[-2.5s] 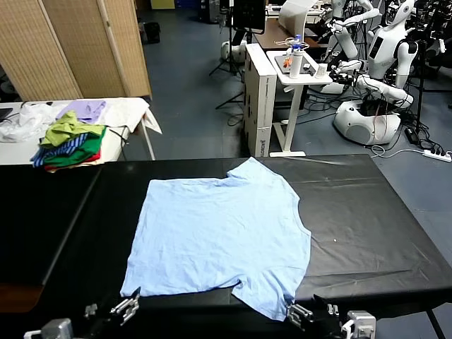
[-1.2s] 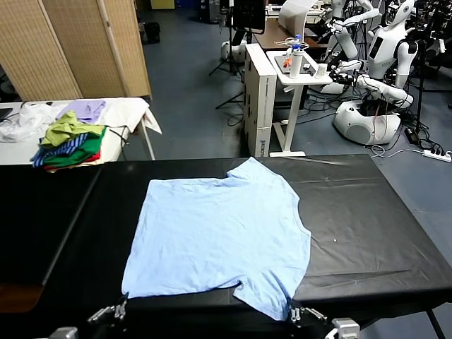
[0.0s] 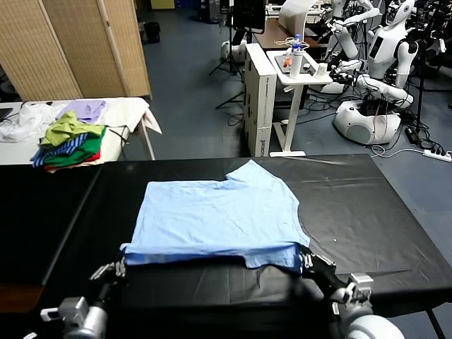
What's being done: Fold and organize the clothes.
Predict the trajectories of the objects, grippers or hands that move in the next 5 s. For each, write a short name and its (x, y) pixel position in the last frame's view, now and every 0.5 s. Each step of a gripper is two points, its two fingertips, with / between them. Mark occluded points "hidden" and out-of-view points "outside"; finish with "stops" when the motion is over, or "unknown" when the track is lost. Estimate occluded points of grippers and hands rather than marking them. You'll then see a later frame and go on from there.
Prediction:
light blue T-shirt: (222, 218) (220, 215) (220, 213) (220, 213) (220, 213) (220, 213) (221, 213) (221, 218) (218, 229) (215, 239) (215, 241)
robot's left gripper: (126, 243)/(129, 243) (130, 227)/(133, 227) (129, 228)/(132, 228) (132, 225)/(135, 225) (122, 233)/(148, 233) (120, 249)/(149, 248) (130, 250)/(146, 249) (130, 253)/(133, 253) (123, 271)/(126, 272) (115, 281)/(125, 283) (97, 264)/(131, 264)
robot's right gripper: (291, 231)/(289, 231) (283, 220)/(280, 221) (282, 219)/(280, 220) (281, 223)/(277, 224) (302, 232)/(276, 237) (301, 243)/(282, 247) (294, 245)/(292, 246) (307, 259)/(304, 260) (308, 268)/(305, 269) (317, 269)/(296, 275) (318, 231)/(290, 236)

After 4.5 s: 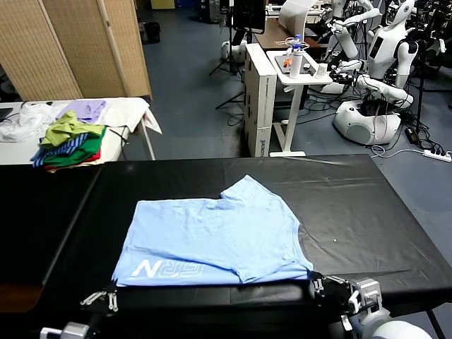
robot's left gripper: (115, 281)/(125, 283) (97, 264)/(131, 264) (120, 225)/(147, 222) (128, 201)/(153, 200) (132, 200)/(156, 199) (136, 203)/(156, 202) (142, 202)/(150, 202) (143, 198)/(147, 198) (137, 198)/(141, 198) (135, 210)/(140, 210) (135, 224)/(140, 224)
robot's right gripper: (317, 269)/(296, 275) (318, 231)/(290, 236) (295, 193)/(271, 198) (282, 177)/(260, 181) (278, 182)/(256, 187) (273, 184)/(254, 189) (263, 187)/(261, 188) (266, 173)/(264, 173) (276, 176)/(274, 177) (285, 195)/(283, 195) (291, 229)/(288, 230)

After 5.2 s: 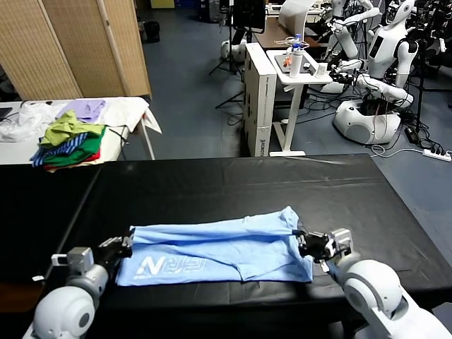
robot's left gripper: (134, 230)/(138, 230) (132, 237)/(137, 237) (132, 241)/(136, 241) (125, 245)/(137, 244) (110, 239)/(140, 235) (119, 236)/(146, 231) (125, 238)/(150, 234) (137, 228)/(139, 228) (117, 229)/(143, 226) (116, 248)/(144, 241) (120, 252)/(147, 245)
robot's right gripper: (291, 236)/(288, 237) (287, 245)/(285, 246) (286, 248)/(284, 249) (293, 244)/(276, 251) (305, 216)/(280, 222) (299, 207)/(275, 212) (293, 210)/(280, 212) (285, 203)/(280, 204) (306, 203)/(280, 208) (313, 209)/(286, 214) (311, 208)/(284, 213)

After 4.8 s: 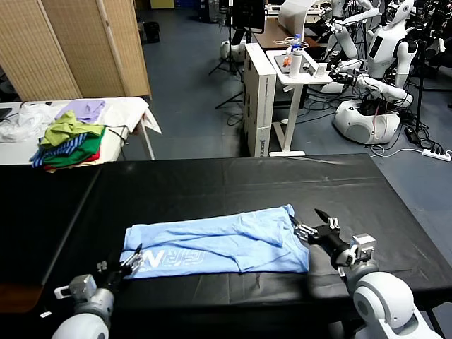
light blue T-shirt: (217, 244) (217, 244) (213, 244) (200, 244) (188, 244) (180, 244) (191, 244) stops
robot's left gripper: (118, 252)/(145, 245) (134, 249)/(143, 247) (131, 243)/(134, 243) (86, 236)/(89, 236) (96, 225)/(99, 225) (169, 228)/(172, 228) (205, 228)/(207, 228) (216, 230)/(219, 230) (216, 230)/(226, 229) (190, 221)/(212, 216) (137, 219)/(165, 217)
robot's right gripper: (312, 208)/(285, 214) (308, 207)/(281, 213) (309, 205)/(282, 211) (309, 206)/(282, 211) (312, 211)/(285, 216) (329, 223)/(300, 226) (328, 230)/(300, 232) (326, 231)/(298, 234) (316, 229)/(289, 234) (280, 225)/(254, 235) (245, 215)/(221, 228)

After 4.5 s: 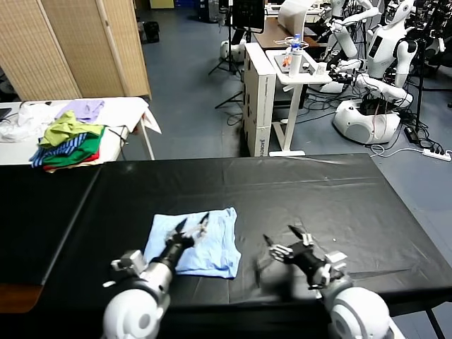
light blue T-shirt: (193, 244) (193, 244) (193, 244) (193, 244) (193, 244) (190, 244) (179, 243) (146, 239) (112, 234) (116, 233) (148, 241)
robot's left gripper: (190, 221)/(212, 216) (137, 219)/(165, 217) (127, 227)/(155, 225) (140, 234)/(164, 229) (146, 240)/(168, 233) (154, 239)/(164, 234) (146, 233)/(149, 233) (91, 218)/(95, 219) (57, 199)/(61, 199) (139, 219)/(142, 218) (193, 228)/(196, 228)
robot's right gripper: (280, 225)/(254, 235) (245, 215)/(221, 228) (250, 211)/(226, 222) (281, 207)/(255, 216) (289, 208)/(262, 217) (289, 210)/(262, 218) (290, 212)/(263, 220) (286, 212)/(259, 220) (282, 215)/(256, 222) (290, 217)/(264, 224) (290, 218)/(263, 225)

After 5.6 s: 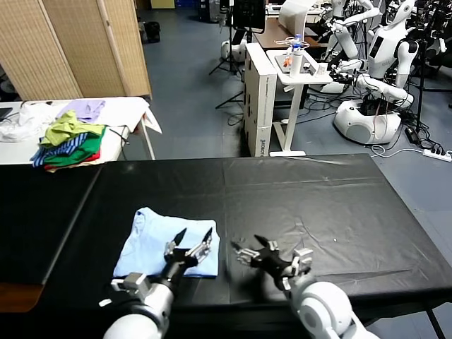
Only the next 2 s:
light blue T-shirt: (167, 246) (167, 246) (180, 246) (212, 245) (218, 245)
robot's left gripper: (193, 233)/(218, 233) (158, 229)/(185, 227) (135, 229)/(164, 224) (121, 236)/(151, 231) (119, 242)/(150, 238)
robot's right gripper: (255, 235)/(231, 241) (223, 243)/(200, 250) (219, 247)/(217, 248) (260, 243)/(256, 243) (284, 233)/(259, 241)

